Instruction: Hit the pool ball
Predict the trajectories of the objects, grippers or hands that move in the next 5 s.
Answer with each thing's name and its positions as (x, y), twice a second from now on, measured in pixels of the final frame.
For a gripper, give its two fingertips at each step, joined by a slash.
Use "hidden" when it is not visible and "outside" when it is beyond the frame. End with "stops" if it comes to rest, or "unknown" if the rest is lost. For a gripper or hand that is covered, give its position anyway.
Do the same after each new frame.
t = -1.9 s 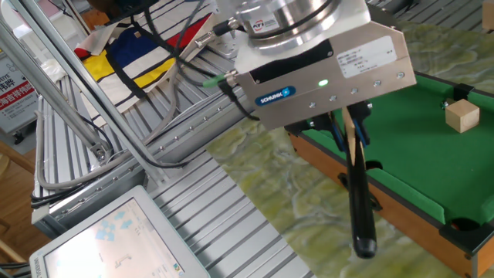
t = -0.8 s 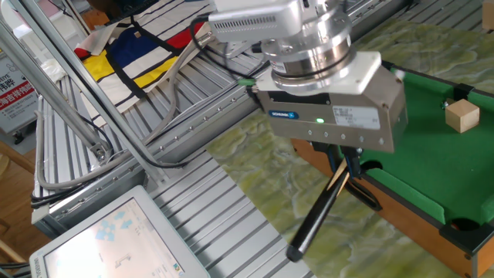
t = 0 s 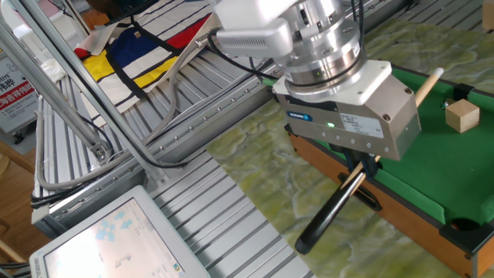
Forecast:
wooden pool cue with black handle: (370, 161) (369, 163) (362, 172) (348, 188) (343, 195) (344, 195) (348, 191) (351, 190) (351, 188) (347, 189) (352, 179)
Schunk two-finger gripper: (353, 173)/(371, 178) (353, 176)/(371, 181) (347, 183)/(365, 188) (334, 196)/(353, 202) (331, 202)/(351, 207) (333, 202)/(353, 207) (336, 200)/(356, 205) (339, 199)/(358, 204) (338, 197)/(357, 203) (336, 197)/(355, 203) (340, 186)/(360, 191)

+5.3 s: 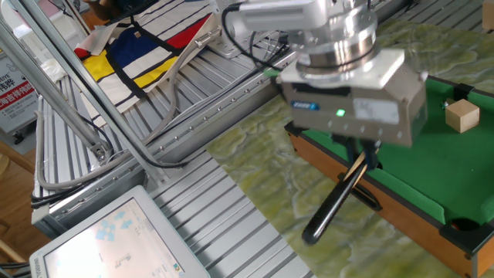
wooden pool cue with black handle: (367, 157) (377, 141) (383, 146) (383, 149) (382, 150) (388, 152) (396, 153) (391, 151) stops
Schunk two-finger gripper: (352, 164)/(372, 169) (364, 151)/(384, 153) (369, 156)/(389, 158) (370, 159)/(390, 160) (370, 160)/(388, 162) (376, 162)/(395, 163) (384, 163)/(403, 164) (379, 161)/(399, 162) (373, 161)/(400, 163) (357, 161)/(407, 165) (346, 155)/(407, 163)

